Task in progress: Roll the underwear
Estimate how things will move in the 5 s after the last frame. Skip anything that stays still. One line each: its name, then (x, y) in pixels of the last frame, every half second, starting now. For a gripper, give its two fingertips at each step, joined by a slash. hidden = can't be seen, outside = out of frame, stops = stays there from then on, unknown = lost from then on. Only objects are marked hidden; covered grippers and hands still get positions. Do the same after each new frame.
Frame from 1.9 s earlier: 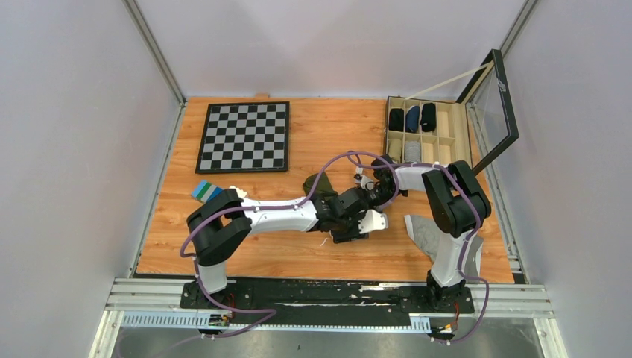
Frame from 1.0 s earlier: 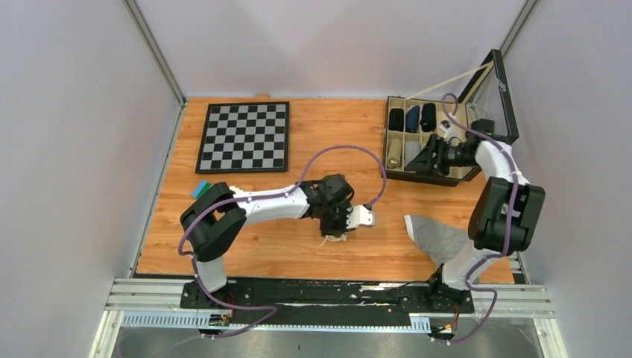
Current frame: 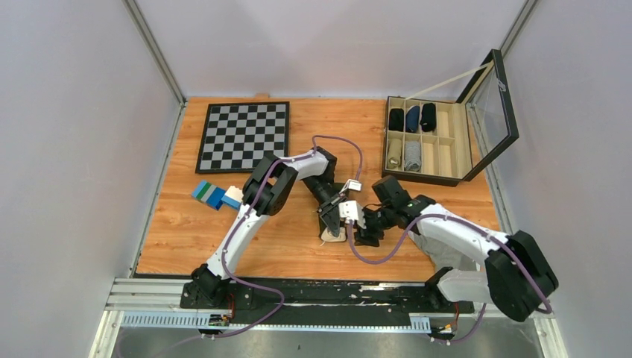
robot's left gripper: (338, 236)/(338, 236) (338, 236)/(338, 236) (334, 233)/(335, 233) (304, 192)/(309, 195) (295, 210)/(293, 226) (323, 224)/(316, 238) (323, 223)/(322, 224) (323, 238)/(323, 238) (329, 238)/(329, 238) (333, 228)/(333, 228) (333, 228)/(333, 228)
robot's right gripper: (354, 244)/(353, 229) (341, 240)/(339, 225) (337, 233)/(337, 232) (334, 232)/(334, 231) (333, 224)/(334, 224) (333, 224)/(333, 224) (333, 224)/(333, 224) (358, 180)/(361, 178) (398, 169)/(402, 162) (354, 229)/(354, 223) (340, 236)/(338, 226)

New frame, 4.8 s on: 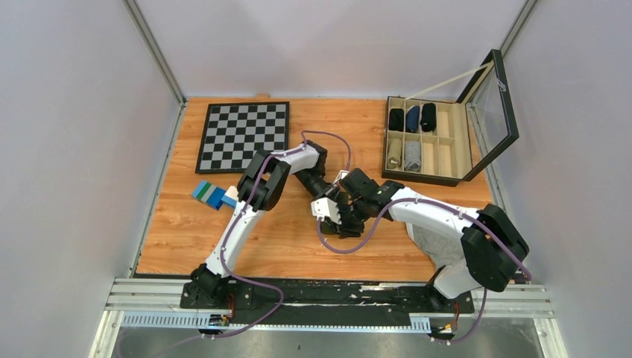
olive green underwear: (332, 215) (332, 215) (331, 213) (330, 207) (328, 202) (330, 203) (324, 203) stops
robot's left gripper: (333, 228)/(333, 228) (332, 228)/(332, 228) (323, 219)/(326, 220) (305, 186)/(311, 191) (295, 199)/(294, 219) (317, 210)/(310, 225) (329, 211)/(321, 221) (324, 208)/(316, 220) (308, 196)/(306, 214) (310, 205)/(310, 220) (321, 213)/(321, 220)
robot's right gripper: (340, 237)/(339, 228) (338, 237)/(336, 227) (332, 232)/(330, 221) (329, 225)/(329, 215) (332, 219)/(332, 212) (337, 225)/(338, 219) (338, 226)/(339, 221) (339, 227)/(340, 221) (340, 210)/(342, 206) (340, 196)/(342, 194) (335, 189)/(337, 187)

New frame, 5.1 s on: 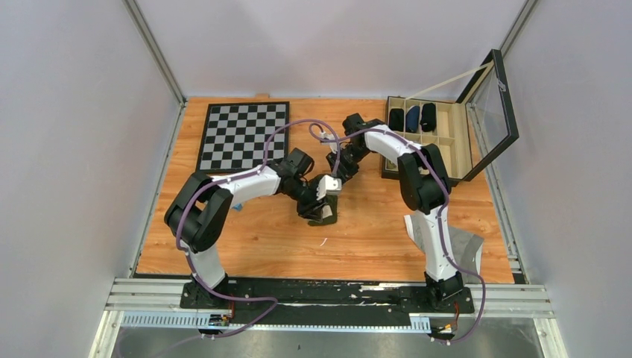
robot's left gripper: (322, 215)/(322, 222) (329, 218)/(329, 227) (338, 216)/(338, 224) (340, 217)/(340, 220) (337, 225)/(338, 224) (336, 225)/(337, 224) (333, 224)/(336, 223) (296, 173)/(301, 181) (285, 201)/(286, 221) (331, 215)/(325, 234) (341, 211)/(337, 226)
robot's right gripper: (334, 188)/(337, 187) (334, 189)/(337, 187) (389, 164)/(395, 158) (361, 223)/(359, 211) (349, 228)/(345, 216) (346, 234)/(341, 221) (342, 225)/(341, 223) stops

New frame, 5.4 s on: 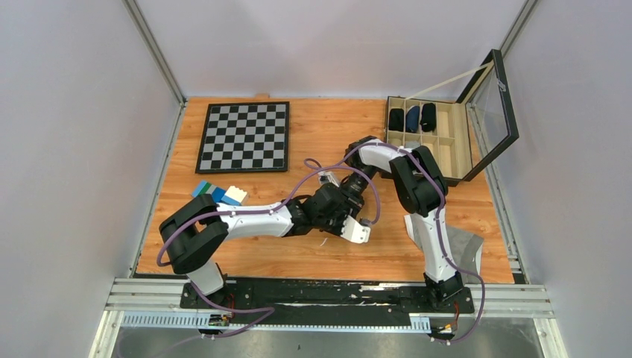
robot's left gripper: (344, 214)/(342, 222) (327, 216)/(325, 227) (321, 215)/(320, 230) (333, 214)/(331, 229) (332, 224)/(332, 224) (329, 236)/(329, 236) (328, 225)/(328, 225) (328, 229)/(328, 229) (327, 228)/(328, 228) (307, 184)/(310, 187) (290, 181)/(293, 202)
robot's right gripper: (345, 226)/(346, 226) (343, 226)/(344, 225) (344, 226)/(344, 226) (344, 226)/(344, 226) (345, 226)/(346, 224) (389, 181)/(397, 170) (357, 216)/(358, 201) (337, 240)/(333, 225) (334, 242)/(330, 227) (324, 227)/(323, 222) (330, 224)/(330, 222)

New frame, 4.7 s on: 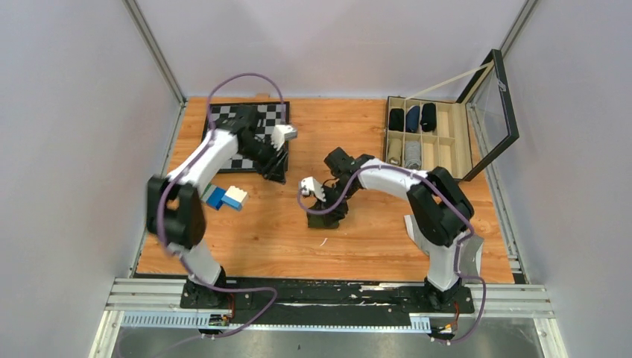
olive green underwear: (325, 211) (335, 216) (335, 218) (335, 223) (339, 235) (344, 239) (344, 239) (344, 239) (362, 209) (381, 178) (432, 152)
robot's left gripper: (282, 176)/(287, 183) (312, 196)/(309, 215) (326, 215)/(323, 230) (331, 227)/(331, 227) (334, 238)/(334, 238) (341, 239)/(341, 239) (341, 240)/(341, 240) (341, 239)/(341, 239) (321, 214)/(329, 219) (263, 158)/(283, 176) (235, 166)/(260, 179)
robot's right gripper: (327, 224)/(327, 219) (333, 227)/(333, 226) (335, 228)/(335, 228) (337, 228)/(338, 228) (393, 167)/(399, 157) (391, 216)/(394, 199) (357, 247)/(348, 230) (354, 250)/(347, 233) (345, 235)/(344, 231) (373, 189)/(376, 184) (438, 148)/(444, 145)

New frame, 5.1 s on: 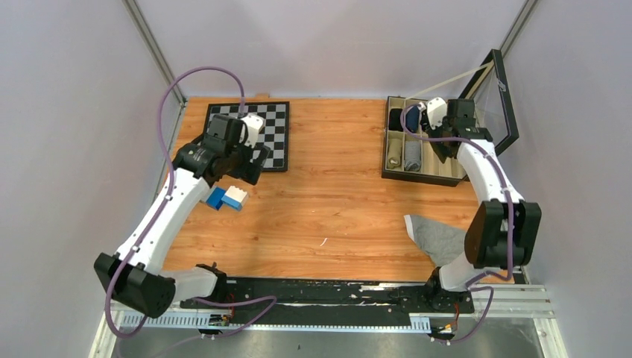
olive green underwear: (442, 148) (434, 153) (429, 156) stops
gray underwear with white waistband: (446, 244) (446, 244) (446, 244) (446, 244) (446, 244) (446, 244) (446, 244) (446, 244) (446, 244) (429, 239) (409, 234)
robot's left gripper: (228, 161)/(255, 173) (228, 169)/(254, 180) (228, 171)/(254, 182) (229, 179)/(255, 189) (237, 185)/(260, 195) (237, 190)/(258, 204) (249, 200)/(262, 215) (249, 190)/(266, 208) (252, 191)/(269, 208) (253, 192)/(269, 211) (259, 174)/(274, 193)
robot's right gripper: (444, 149)/(449, 146) (439, 154)/(444, 152) (428, 161)/(433, 159) (425, 163)/(431, 162) (421, 160)/(436, 157) (448, 163)/(480, 159) (444, 236)/(454, 231) (459, 247)/(470, 244) (459, 261)/(474, 258) (463, 266)/(464, 265) (449, 216)/(450, 215)

